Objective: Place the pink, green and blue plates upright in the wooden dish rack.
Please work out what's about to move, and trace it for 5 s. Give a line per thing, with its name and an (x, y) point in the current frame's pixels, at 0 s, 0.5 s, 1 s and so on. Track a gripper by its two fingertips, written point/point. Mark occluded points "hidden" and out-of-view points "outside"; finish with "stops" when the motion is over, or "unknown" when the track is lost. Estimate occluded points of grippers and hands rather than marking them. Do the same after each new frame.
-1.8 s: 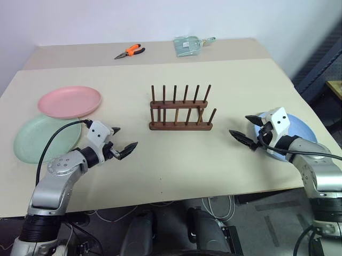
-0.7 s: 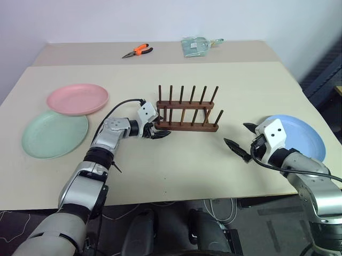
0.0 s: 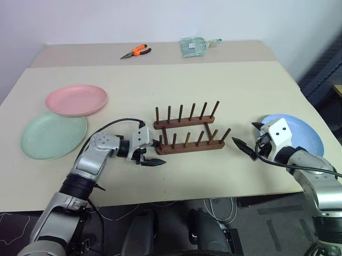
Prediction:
wooden dish rack: (190, 132) (185, 132) (188, 127) (183, 120) (183, 118) stops
pink plate: (76, 100) (72, 103) (76, 102) (72, 105) (71, 104) (74, 101) (100, 89) (142, 71) (184, 53) (207, 60) (223, 71)
green plate: (54, 134) (49, 138) (54, 137) (49, 140) (49, 139) (51, 137) stops
blue plate: (292, 139) (286, 137) (289, 139) (285, 137) (285, 138) (287, 140) stops
left gripper: (162, 143)/(167, 162) (150, 162)/(151, 166) (174, 150)/(175, 153) (163, 142)/(166, 146) (96, 118)/(101, 115) (59, 113)/(62, 106) (82, 105)/(87, 99) (116, 83)/(126, 77) (150, 61)/(164, 55) (152, 68)/(167, 70) (159, 99)/(175, 116)
right gripper: (232, 137)/(251, 123) (231, 153)/(233, 150) (207, 145)/(209, 143) (201, 145)/(209, 136) (193, 147)/(204, 131) (187, 148)/(200, 129) (188, 134)/(198, 120) (190, 111)/(196, 106) (192, 88)/(195, 92) (204, 86)/(206, 89) (216, 88)/(220, 87)

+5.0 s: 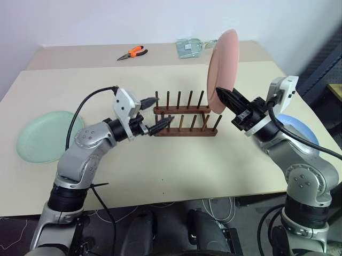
pink plate: (223, 71) (221, 90) (218, 101) (220, 101) (221, 101) (220, 101) (219, 101) (220, 101) (218, 100) (216, 100) (215, 99)
green plate: (50, 137) (52, 135) (52, 135) (53, 135) (53, 131) (76, 91) (142, 50) (156, 50) (171, 54) (187, 64) (194, 73)
left gripper: (159, 99)/(175, 116) (166, 109)/(179, 129) (156, 110)/(169, 129) (70, 127)/(80, 126) (32, 147)/(36, 139) (52, 104)/(52, 98) (105, 51)/(108, 47) (118, 45)/(132, 40) (107, 72)/(127, 73) (120, 103)/(138, 114) (152, 125)/(166, 140)
right gripper: (216, 88)/(220, 87) (222, 102)/(236, 94) (230, 128)/(248, 112) (204, 161)/(215, 137) (182, 170)/(188, 142) (178, 155)/(185, 125) (168, 90)/(164, 109) (162, 84)/(162, 95) (170, 87)/(173, 89) (180, 90)/(185, 89) (186, 91)/(191, 90)

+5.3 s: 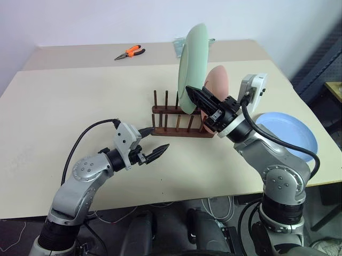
green plate: (193, 69) (190, 86) (189, 99) (193, 99) (191, 99) (187, 98) (188, 99) (188, 99) (187, 99) (187, 99) (191, 99)
blue plate: (286, 137) (285, 137) (287, 138) (292, 140) (292, 141) (306, 49) (259, 35) (197, 62) (162, 81) (166, 98) (162, 98)
left gripper: (156, 128)/(170, 144) (156, 130)/(171, 146) (157, 130)/(172, 146) (162, 129)/(175, 145) (168, 130)/(180, 146) (161, 125)/(173, 141) (144, 123)/(158, 137) (129, 125)/(145, 137) (129, 129)/(144, 140) (136, 131)/(150, 143) (135, 128)/(150, 140)
right gripper: (186, 86)/(191, 86) (183, 97)/(190, 94) (196, 93)/(217, 81) (265, 90)/(293, 78) (273, 150)/(275, 144) (277, 62)/(284, 61) (243, 27)/(250, 26) (191, 42)/(196, 41) (160, 48)/(165, 48) (159, 33)/(170, 34) (250, 13)/(279, 9)

